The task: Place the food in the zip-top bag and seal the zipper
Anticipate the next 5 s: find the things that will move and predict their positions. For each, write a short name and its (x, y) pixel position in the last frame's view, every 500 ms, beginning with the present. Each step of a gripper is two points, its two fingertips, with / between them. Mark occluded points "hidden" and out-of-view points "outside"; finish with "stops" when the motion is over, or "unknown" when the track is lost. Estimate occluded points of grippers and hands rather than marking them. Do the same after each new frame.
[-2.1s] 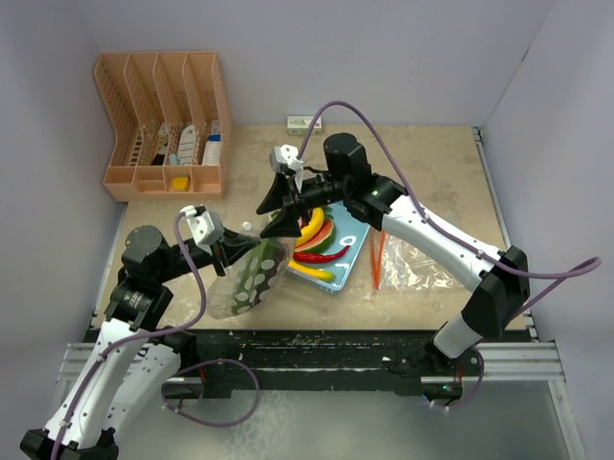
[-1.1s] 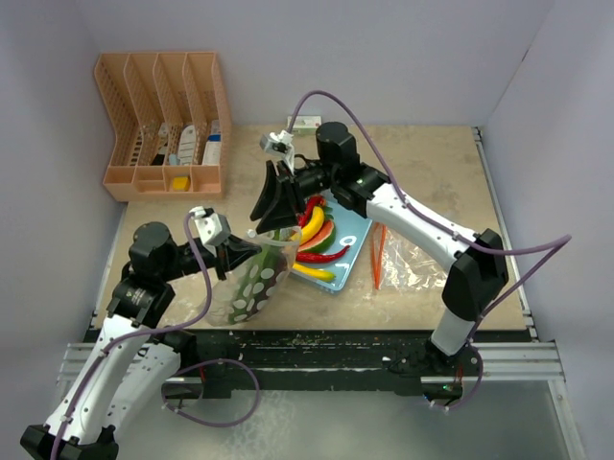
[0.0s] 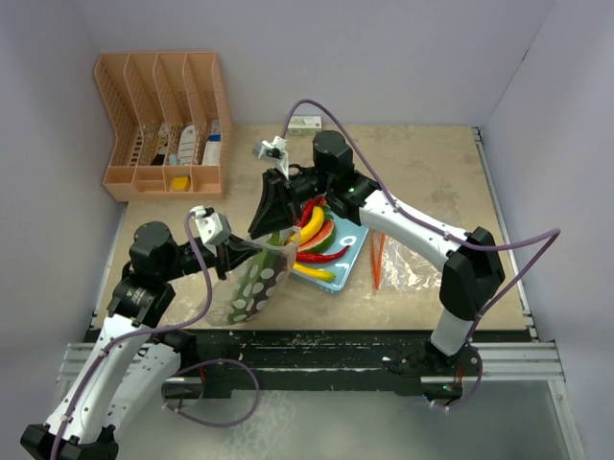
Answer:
polka-dot zip-top bag with food: (254, 275) (255, 276) (255, 278) (255, 277) (254, 276) (253, 276) (252, 275) (247, 276) (245, 269) (242, 261) (245, 258)
robot's left gripper: (262, 246)/(262, 246) (263, 243)/(264, 245) (268, 244)/(268, 244) (263, 242)/(263, 242) (263, 241)/(263, 241) (262, 240)/(262, 240) (262, 239)/(262, 239) (256, 240)/(256, 240) (246, 234)/(246, 234) (224, 221)/(224, 221) (211, 209)/(211, 209)
robot's right gripper: (250, 235)/(249, 234) (250, 235)/(249, 234) (251, 235)/(251, 234) (250, 236)/(247, 230) (249, 234)/(248, 231) (249, 237)/(246, 232) (248, 235)/(247, 234) (252, 237)/(251, 235) (261, 240)/(260, 239) (267, 238)/(266, 237) (273, 237)/(272, 236)

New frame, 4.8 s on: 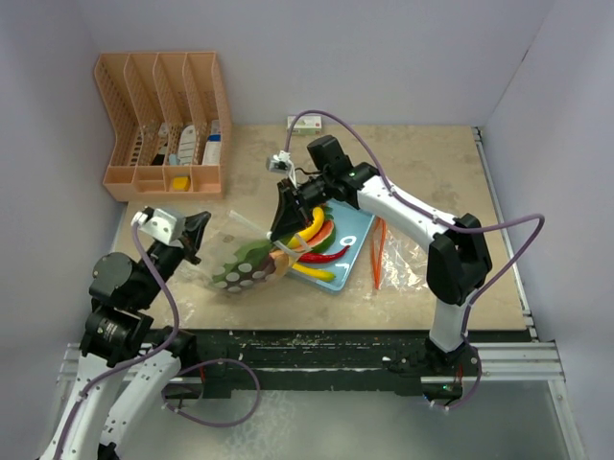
polka-dot zip-top bag with food: (245, 258) (246, 258) (250, 260) (257, 263) (260, 265) (233, 260) (215, 257) (220, 259) (226, 261) (232, 262) (237, 264)
robot's left gripper: (209, 211)/(209, 211) (224, 199)/(247, 222) (236, 195)/(262, 226) (253, 211)/(264, 223) (254, 216)/(254, 216) (232, 217)/(232, 217) (214, 208)/(214, 208) (217, 209)/(217, 209) (222, 211)/(222, 211) stops
robot's right gripper: (271, 237)/(270, 236) (273, 236)/(272, 235) (273, 234)/(272, 233) (274, 233)/(273, 231) (273, 232)/(273, 231) (271, 229)/(270, 228) (277, 200)/(277, 198) (269, 199)/(275, 195) (260, 188)/(268, 188) (259, 192)/(265, 192) (262, 205)/(264, 206)

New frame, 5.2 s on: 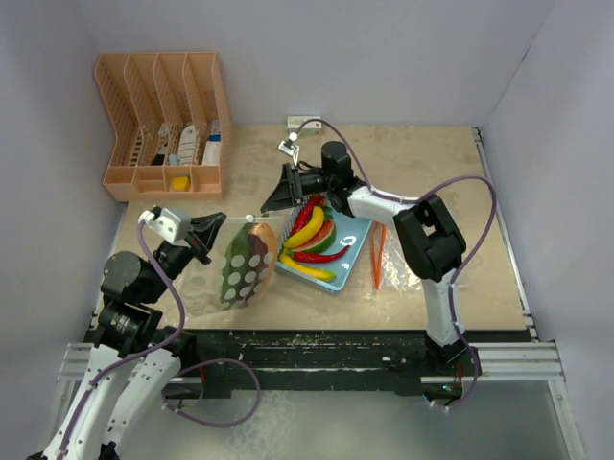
robot's left gripper: (224, 212)/(224, 212) (220, 212)/(220, 212) (220, 212)/(220, 212) (218, 212)/(218, 212) (216, 209)/(216, 209) (204, 210)/(204, 210) (210, 205)/(210, 205) (207, 198)/(207, 198) (231, 230)/(231, 230) (240, 221)/(240, 221) (239, 211)/(239, 211)
robot's right gripper: (261, 210)/(262, 210) (270, 220)/(267, 221) (272, 221)/(267, 221) (276, 235)/(273, 236) (271, 238)/(271, 238) (257, 169)/(257, 169) (238, 195)/(238, 195) (273, 198)/(278, 195) (274, 194)/(289, 189) (270, 197)/(285, 195) (270, 197)/(284, 196)

